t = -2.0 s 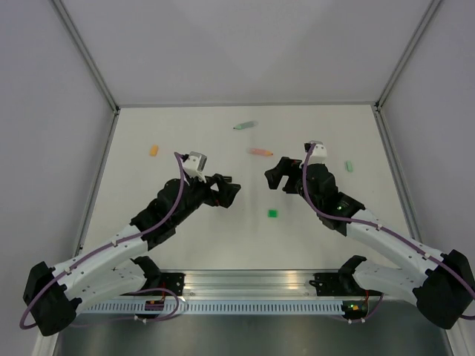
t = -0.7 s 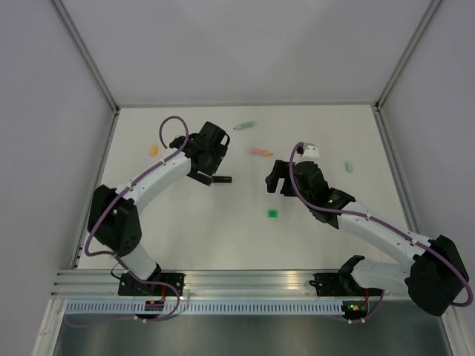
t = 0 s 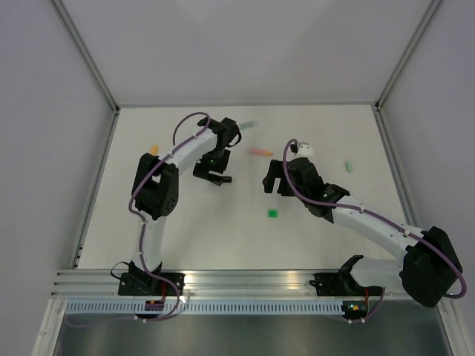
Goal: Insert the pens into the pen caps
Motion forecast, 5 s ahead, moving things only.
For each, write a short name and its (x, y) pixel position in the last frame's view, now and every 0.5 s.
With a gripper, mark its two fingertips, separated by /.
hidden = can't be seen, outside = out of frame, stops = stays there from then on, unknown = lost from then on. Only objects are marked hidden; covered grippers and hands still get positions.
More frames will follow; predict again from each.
black highlighter with green tip: (217, 179) (218, 179) (218, 180) (218, 187) (244, 185) (252, 187) (256, 190) (256, 191) (257, 192) (260, 194) (261, 196)
robot's left gripper: (219, 185)/(223, 168) (220, 188)/(224, 174) (223, 184)/(224, 181) (218, 193)/(221, 190) (243, 190)/(246, 189) (253, 192)/(255, 192) (256, 196)/(258, 197) (256, 197)/(259, 198) (256, 198)/(260, 200) (259, 201)/(259, 213) (263, 202)/(264, 212)
robot's right gripper: (265, 181)/(288, 182) (266, 181)/(289, 182) (266, 181)/(289, 182) (264, 181)/(287, 182) (266, 174)/(286, 173) (266, 175)/(282, 175) (259, 176)/(273, 176) (253, 182)/(263, 182) (253, 183)/(254, 183) (256, 185)/(257, 184) (256, 187)/(256, 186)

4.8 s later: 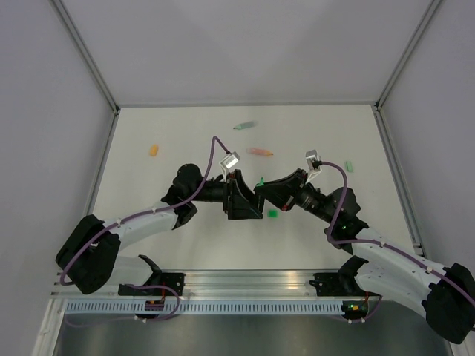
black highlighter with green tip: (260, 196) (262, 197) (262, 198) (261, 198) (259, 198) (257, 198) (249, 197) (234, 195) (218, 192) (206, 190) (193, 189)
robot's left gripper: (263, 204)/(263, 214) (263, 206)/(263, 216) (269, 213)/(269, 216) (268, 213)/(269, 215) (264, 212)/(264, 214) (264, 214)/(264, 216) (255, 209)/(255, 211) (241, 205)/(243, 207) (224, 197)/(226, 199) (217, 195)/(219, 196) (203, 191)/(205, 192)
robot's right gripper: (256, 187)/(256, 186) (257, 187)/(257, 187) (257, 190)/(257, 189) (256, 190)/(256, 189) (255, 191)/(255, 191) (252, 193)/(252, 192) (263, 175)/(270, 170) (272, 191)/(282, 190) (267, 199)/(281, 193) (267, 214)/(282, 199) (279, 222)/(285, 204)

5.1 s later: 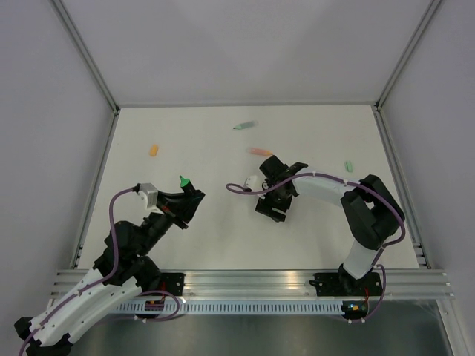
black highlighter with green tip: (189, 188) (188, 188) (188, 188) (187, 188) (192, 188) (207, 189) (222, 191) (223, 191) (223, 192) (220, 195) (218, 197)
bright green pen cap: hidden hidden hidden hidden hidden hidden (253, 146) (232, 165) (223, 173) (220, 178) (217, 182)
robot's left gripper: (202, 190)/(203, 191) (201, 190)/(203, 192) (200, 190)/(202, 191) (200, 190)/(202, 191) (202, 190)/(204, 191) (216, 194)/(218, 196) (229, 199)/(231, 200) (230, 198)/(232, 200) (230, 198)/(232, 200) (228, 199)/(230, 200) (226, 202)/(228, 203)
robot's right gripper: (277, 220)/(282, 203) (272, 218)/(276, 202) (271, 217)/(273, 205) (272, 216)/(275, 207) (273, 211)/(274, 206) (260, 170)/(264, 166) (249, 146)/(255, 144) (228, 164)/(234, 162) (219, 172)/(226, 170) (215, 178)/(222, 176) (212, 182)/(221, 179)

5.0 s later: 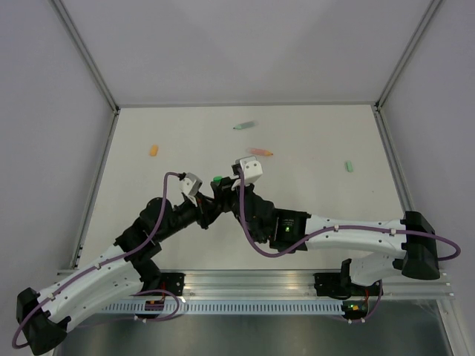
black highlighter with green tip: (218, 197) hidden (227, 207) (234, 218) (233, 220) (232, 222) (232, 228) (232, 232) (233, 237) stops
bright green pen cap: (217, 182) hidden (226, 195) (234, 206) (232, 209) (232, 211) (232, 217) (233, 221) (235, 225) (237, 225) (239, 225)
robot's left gripper: (226, 202)/(228, 203) (229, 200)/(231, 202) (237, 211)/(238, 213) (244, 225)/(244, 228) (244, 228)/(243, 230) (243, 229)/(243, 231) (241, 237)/(240, 240) (240, 241)/(240, 243) stops
robot's right gripper: (212, 182)/(221, 179) (203, 176)/(225, 169) (215, 166)/(236, 157) (226, 187)/(238, 171) (221, 199)/(226, 188) (219, 197)/(219, 197) (220, 205)/(220, 205) (220, 210)/(220, 209) (224, 215)/(224, 215) (226, 215)/(226, 214) (230, 215)/(230, 215)

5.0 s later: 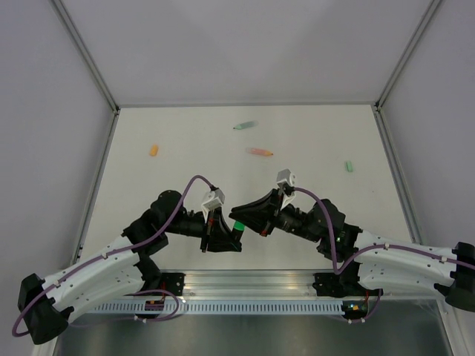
black highlighter with green tip: (237, 235) (235, 233) (224, 221) (222, 214) (221, 209) stops
bright green pen cap: (239, 225) (238, 223) (237, 220) (237, 217) (237, 213) (236, 210) (234, 209) stops
robot's left gripper: (242, 243)/(242, 245) (241, 240)/(240, 242) (233, 223)/(233, 225) (233, 211)/(233, 213) (236, 206)/(236, 208) (233, 202)/(233, 204) (229, 203)/(228, 206) (229, 205)/(229, 207) (227, 211)/(227, 213) (227, 209)/(227, 211) (228, 206)/(228, 208)
robot's right gripper: (230, 215)/(230, 215) (229, 214)/(229, 213) (233, 210)/(234, 210) (229, 209)/(230, 209) (229, 203)/(239, 195) (244, 200)/(258, 190) (250, 208)/(264, 197) (234, 229)/(246, 209) (233, 229)/(242, 205) (226, 228)/(234, 204) (221, 225)/(229, 202)

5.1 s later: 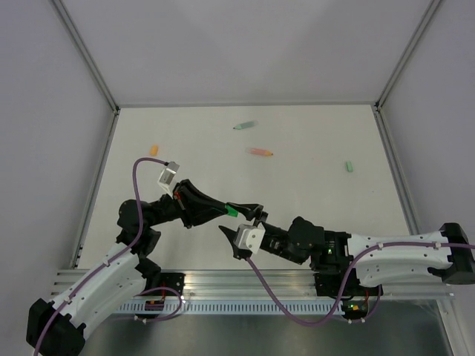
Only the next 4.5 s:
black highlighter with green tip: (217, 208) (217, 209) (217, 210) (219, 212) (224, 217) (230, 230) hidden hidden hidden hidden
robot's left gripper: (228, 206)/(228, 208) (227, 208)/(227, 210) (227, 209)/(226, 210) (226, 209)/(226, 211) (230, 204)/(226, 219) (230, 216)/(228, 233) (223, 232)/(216, 249) (227, 240)/(222, 253) (229, 246)/(225, 256) (231, 253)/(229, 257)
robot's right gripper: (219, 225)/(226, 204) (218, 220)/(223, 204) (217, 215)/(220, 205) (217, 214)/(220, 205) (228, 220)/(230, 211) (235, 229)/(235, 220) (236, 248)/(234, 238) stops

